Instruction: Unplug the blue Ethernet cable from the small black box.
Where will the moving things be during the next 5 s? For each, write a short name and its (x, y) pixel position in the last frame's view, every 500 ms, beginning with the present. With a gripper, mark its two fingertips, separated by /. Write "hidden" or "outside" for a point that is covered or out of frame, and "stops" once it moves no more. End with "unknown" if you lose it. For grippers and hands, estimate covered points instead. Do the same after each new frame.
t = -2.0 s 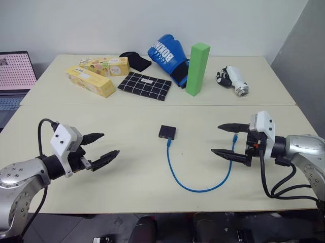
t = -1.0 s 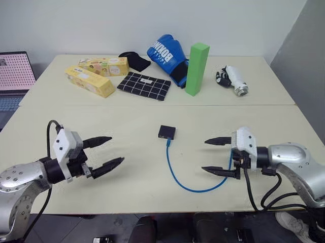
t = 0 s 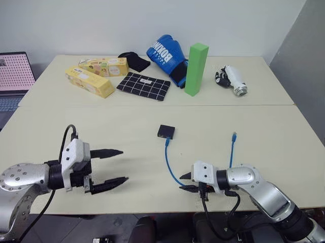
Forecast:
small black box: (167, 132) (170, 128) (183, 138) (181, 138) (181, 138) (178, 136) (167, 139) (159, 142) (156, 144) (163, 148) (168, 150)
blue Ethernet cable: (202, 168) (215, 151) (237, 143) (236, 143) (236, 143) (235, 140) (228, 136) (222, 134) (219, 134) (224, 137) (227, 140)
left gripper: (123, 152)/(128, 178) (123, 158)/(126, 184) (129, 156)/(132, 182) (132, 150)/(137, 175) (132, 150)/(137, 175) (128, 144)/(137, 161) (141, 141)/(147, 152) (151, 141)/(154, 147) (158, 141)/(160, 145) (165, 145)/(166, 150) (170, 147)/(170, 154)
right gripper: (179, 178)/(179, 187) (202, 165)/(202, 167) (232, 158)/(231, 161) (206, 140)/(201, 150) (196, 138)/(191, 145) (191, 136)/(190, 139) (180, 133)/(180, 137) (172, 132)/(173, 137) (170, 132)/(171, 138) (180, 131)/(179, 144) (184, 132)/(180, 147)

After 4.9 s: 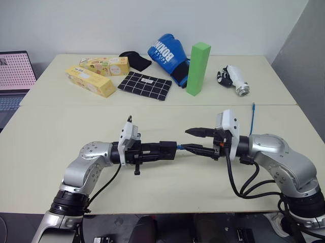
small black box: (168, 150) (167, 151) (166, 152) (166, 153) (167, 156) (168, 158) (164, 158) (161, 158) (163, 159) stops
blue Ethernet cable: (227, 140) (226, 140) (225, 140) (225, 141) (225, 142) (226, 143) (225, 143) stops
left gripper: (170, 147)/(171, 154) (169, 148)/(170, 155) (168, 148)/(169, 156) (168, 150)/(169, 157) (169, 152)/(169, 160) (170, 155)/(170, 162) (166, 155)/(167, 162) (164, 154)/(164, 162) (165, 155)/(166, 163) stops
right gripper: (185, 131)/(180, 146) (182, 136)/(178, 150) (178, 141)/(176, 154) (177, 144)/(175, 155) (178, 149)/(177, 157) (179, 153)/(179, 159) (182, 151)/(181, 159) (183, 148)/(182, 158) (177, 151)/(176, 160) (175, 152)/(173, 162) (174, 155)/(173, 162)

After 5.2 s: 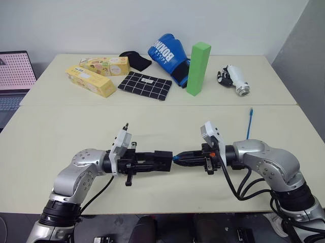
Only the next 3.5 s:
small black box: (163, 161) (162, 167) (150, 164) (145, 148) (123, 122) (109, 124) stops
blue Ethernet cable: (223, 145) (223, 147) (231, 143) (242, 138) stops
left gripper: (166, 157)/(166, 165) (166, 162)/(166, 172) (153, 161)/(154, 168) (147, 143)/(150, 150) (123, 119)/(127, 124) (105, 121)/(114, 125) (97, 132)/(114, 137) (96, 141)/(112, 150)
right gripper: (174, 156)/(173, 161) (177, 162)/(176, 168) (192, 146)/(190, 151) (199, 126)/(196, 132) (195, 118)/(189, 134) (173, 119)/(168, 137) (182, 122)/(176, 139) (195, 124)/(189, 140)

